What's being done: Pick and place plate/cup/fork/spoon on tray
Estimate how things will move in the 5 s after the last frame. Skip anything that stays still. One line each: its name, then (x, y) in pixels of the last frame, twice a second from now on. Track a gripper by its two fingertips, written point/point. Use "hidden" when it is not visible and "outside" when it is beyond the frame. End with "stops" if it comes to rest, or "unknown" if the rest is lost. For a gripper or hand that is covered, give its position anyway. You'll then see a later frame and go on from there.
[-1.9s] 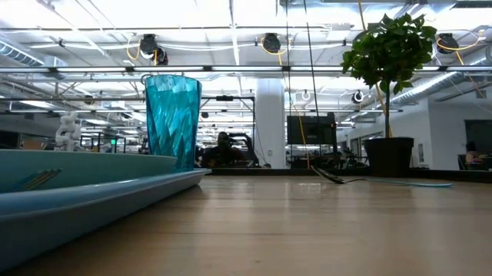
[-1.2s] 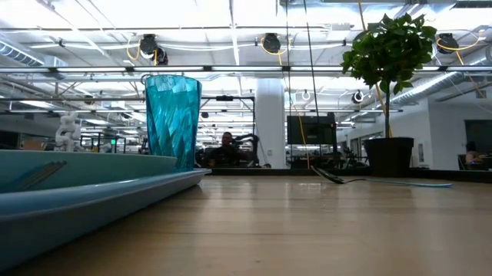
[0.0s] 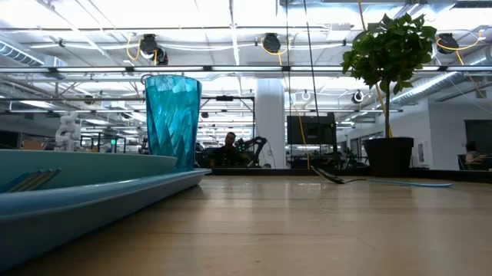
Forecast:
fork with blue handle: (382, 180) (382, 180) (382, 180) (382, 180) (386, 179) (374, 111) (362, 43) hidden hidden hidden hidden
robot's right gripper: outside (330, 113)/(332, 111) (341, 170)/(343, 164) (355, 181)/(356, 178) (351, 176)/(351, 176) (325, 107)/(325, 107) (310, 31)/(310, 31) outside outside outside outside

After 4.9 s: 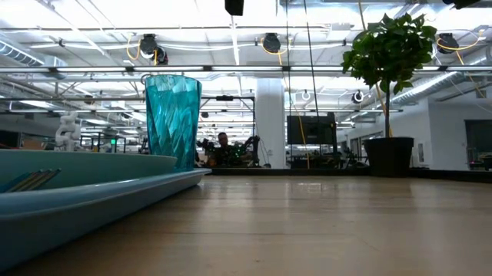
fork with blue handle: hidden hidden (293, 25) (290, 24) (288, 11) hidden hidden hidden hidden (335, 1) hidden
robot's left gripper: outside outside (296, 9)/(297, 9) (295, 15)/(296, 14) outside outside outside outside outside outside outside

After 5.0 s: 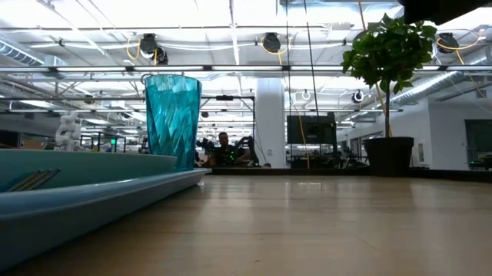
fork with blue handle: hidden hidden (314, 26) (304, 36) (315, 34) (343, 21) (340, 20) (333, 19) (311, 19) (257, 21) (248, 33)

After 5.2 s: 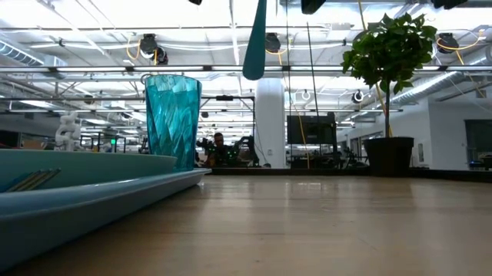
fork with blue handle: (257, 40) (284, 29) (319, 19) (299, 20) (279, 12) (248, 21) (214, 33) (180, 45) (138, 48) hidden hidden
robot's left gripper: outside outside outside outside outside outside outside outside (215, 16)/(215, 15) outside outside

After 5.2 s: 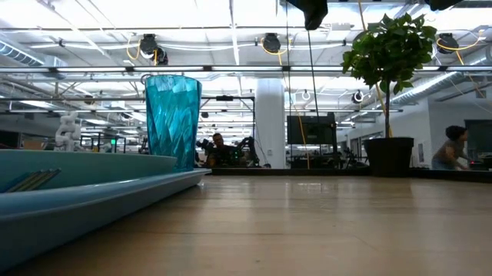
robot's left gripper: outside outside outside outside outside outside outside outside outside outside (108, 15)/(107, 14)
robot's right gripper: outside outside outside outside outside outside outside outside outside outside (323, 37)/(323, 37)

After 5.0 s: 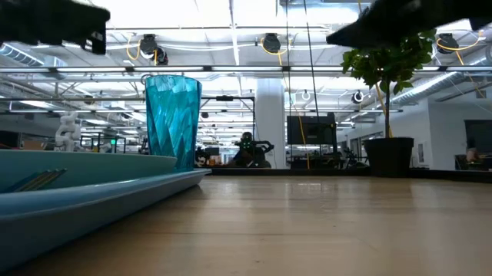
robot's left gripper: (108, 15)/(107, 14) (124, 55)/(124, 55) (123, 61)/(123, 61) (123, 63)/(123, 63) (123, 58)/(122, 58) (122, 55)/(122, 55) (122, 49)/(121, 49) (120, 64)/(120, 63) (113, 60)/(112, 60) (109, 49)/(109, 49) (112, 57)/(112, 57)
robot's right gripper: (323, 37)/(323, 37) (355, 69)/(355, 69) (366, 72)/(366, 72) (373, 54)/(373, 54) (385, 50)/(385, 50) (385, 58)/(385, 58) (378, 71)/(378, 71) stops

